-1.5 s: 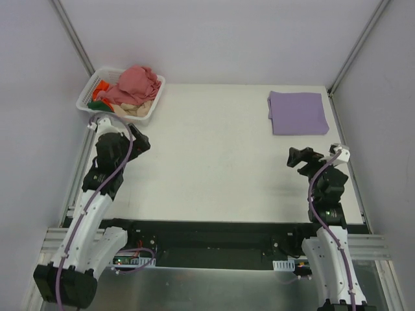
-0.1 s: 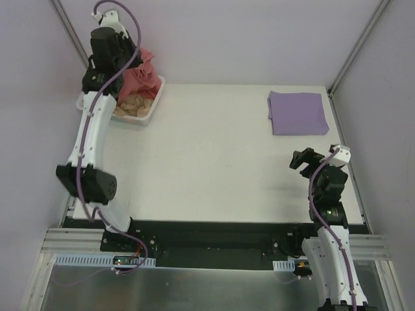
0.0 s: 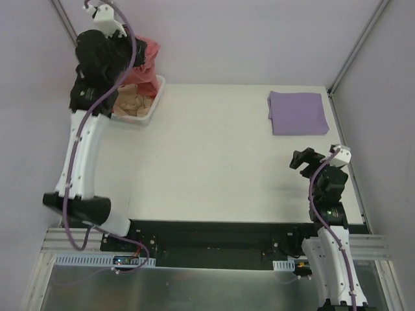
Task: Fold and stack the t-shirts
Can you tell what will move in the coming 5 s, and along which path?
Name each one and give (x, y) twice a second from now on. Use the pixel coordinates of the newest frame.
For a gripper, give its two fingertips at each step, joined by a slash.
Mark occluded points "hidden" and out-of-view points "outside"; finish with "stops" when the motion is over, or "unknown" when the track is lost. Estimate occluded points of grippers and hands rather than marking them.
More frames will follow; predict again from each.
pink-red t-shirt: (139, 67) (165, 104) (190, 141) (213, 174) (213, 174) (213, 174) (216, 173) (230, 172) stops
robot's left gripper: (142, 42)/(143, 42) (181, 49)/(182, 50) (179, 112)/(197, 110) (145, 145)/(167, 137) (130, 165)/(150, 153) (129, 165)/(148, 153) (134, 165)/(153, 153) (162, 152)/(179, 143) (187, 128)/(203, 122) (189, 130)/(200, 127) (191, 132)/(192, 132)
robot's right gripper: (296, 151)/(317, 159) (296, 151)/(316, 159) (291, 153)/(311, 160) (234, 170)/(253, 166) (186, 193)/(203, 182) (198, 189)/(199, 189) (240, 156)/(240, 156) (297, 157)/(297, 157) (298, 158)/(298, 158) (301, 159)/(301, 159) (302, 159)/(302, 159)

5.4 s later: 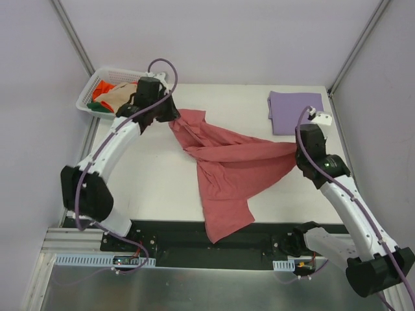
pink-red t-shirt: (231, 166) (227, 127) (212, 153) (222, 123) (223, 129) (221, 166) (221, 166) (221, 166) (219, 163) (204, 164) (189, 164)
robot's left gripper: (178, 114)/(179, 114) (125, 93)/(126, 93) (104, 86)/(105, 86) (152, 52)/(152, 51) (144, 121)/(151, 120) (145, 152)/(166, 145) (173, 167)/(192, 162) (171, 164)/(190, 163) (146, 168)/(167, 166) (119, 171)/(141, 164) (121, 172)/(143, 163)
robot's right gripper: (310, 148)/(310, 148) (353, 112)/(353, 112) (354, 106)/(354, 106) (318, 63)/(318, 63) (306, 137)/(306, 137) (277, 169)/(299, 173) (250, 174)/(270, 175) (255, 174)/(276, 177) (264, 169)/(284, 176) (275, 168)/(295, 176) (248, 165)/(269, 165)

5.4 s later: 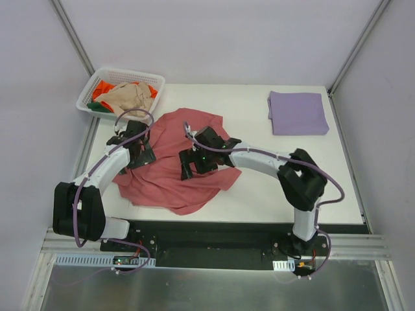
pink-red t-shirt: (177, 164) (207, 164) (231, 165) (234, 165) (234, 164) (230, 161) (223, 161) (222, 161) (219, 161) (211, 167) (209, 170)
robot's left gripper: (125, 171)/(147, 162) (130, 171)/(152, 163) (163, 165)/(186, 167) (188, 171)/(200, 174) (187, 174)/(188, 175) (148, 171)/(149, 171) (126, 173)/(147, 163) (173, 163)/(193, 159) (169, 166)/(189, 161) (174, 191)/(195, 188) (173, 164)/(195, 160)
robot's right gripper: (183, 179)/(200, 172) (226, 163)/(244, 168) (261, 153)/(280, 161) (265, 173)/(286, 179) (266, 185)/(287, 190) (270, 181)/(291, 187) (272, 177)/(293, 182) (272, 193)/(293, 201) (266, 177)/(284, 183) (259, 147)/(278, 151) (281, 168)/(302, 176)

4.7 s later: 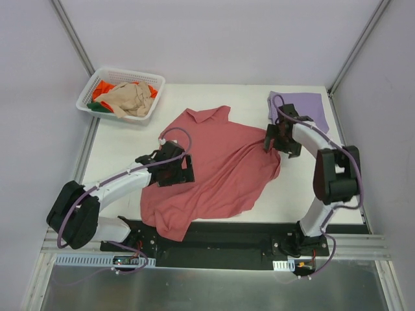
pink-red t-shirt: (208, 170) (209, 170) (209, 170) (208, 170) (207, 171) (209, 171) (210, 171) (201, 167) (198, 167) stops
robot's left gripper: (172, 183)/(193, 179) (171, 166)/(193, 162) (169, 167)/(189, 161) (169, 166)/(189, 161) (168, 166)/(189, 161) (167, 165)/(187, 159) (165, 164)/(185, 159) (159, 160)/(180, 154) (157, 166)/(177, 160) (159, 180)/(179, 173) (160, 180)/(180, 173)
robot's right gripper: (268, 152)/(289, 156) (278, 177)/(294, 183) (271, 174)/(283, 179) (263, 169)/(272, 174) (264, 166)/(264, 166) (287, 180)/(287, 180) (291, 171)/(291, 171) (233, 129)/(236, 130) (241, 149)/(262, 153) (244, 158)/(255, 159) (244, 162)/(255, 164)

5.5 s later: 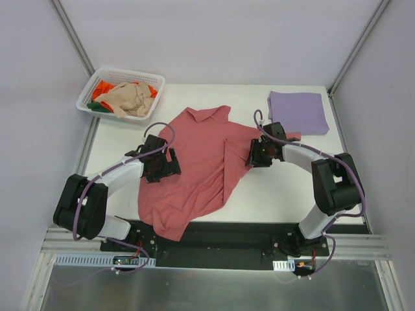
pink-red t-shirt: (198, 167) (205, 165) (212, 158) (218, 151) (219, 150) (219, 150) (219, 150) (215, 153) (218, 144) (230, 126) (213, 149)
robot's left gripper: (160, 179)/(180, 172) (159, 177)/(179, 170) (163, 165)/(183, 158) (173, 143)/(193, 138) (160, 174)/(178, 167) (167, 183)/(176, 179) (172, 182)/(173, 182) (164, 205)/(164, 204) (153, 154)/(153, 154) (94, 81)/(95, 81) (21, 43)/(22, 43)
robot's right gripper: (246, 164)/(253, 165) (270, 171)/(270, 171) (294, 190)/(294, 190) (300, 180)/(300, 180) (298, 182)/(298, 182) (298, 182)/(298, 182) (298, 182)/(298, 182) (297, 182)/(297, 182) (300, 156)/(300, 156) (366, 100)/(366, 100) (406, 109)/(406, 109)

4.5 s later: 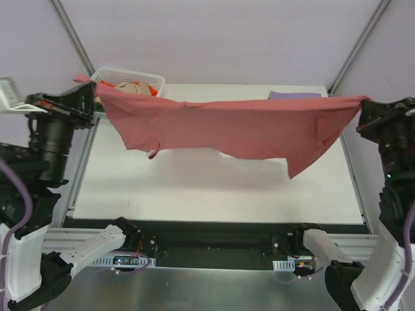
pink-red t-shirt: (230, 126) (213, 149) (220, 167) (215, 174) (213, 174) (213, 179) (213, 183) stops
robot's left gripper: (93, 80)/(93, 80) (22, 42)/(22, 42) (148, 33)/(148, 33) (177, 102)/(177, 103) (175, 97)/(176, 97) (168, 115)/(169, 115) (161, 132)/(162, 132) (159, 150)/(160, 150) (159, 153)/(159, 153) (161, 154)/(161, 154) (166, 138)/(167, 137)
robot's right gripper: (367, 100)/(367, 100) (406, 109)/(406, 109) (333, 93)/(333, 93) (288, 129)/(288, 129) (290, 120)/(290, 120) (292, 133)/(292, 133) (295, 136)/(295, 136) (296, 151)/(296, 151) (283, 149)/(304, 155) (241, 157)/(261, 154) (183, 167)/(196, 157)

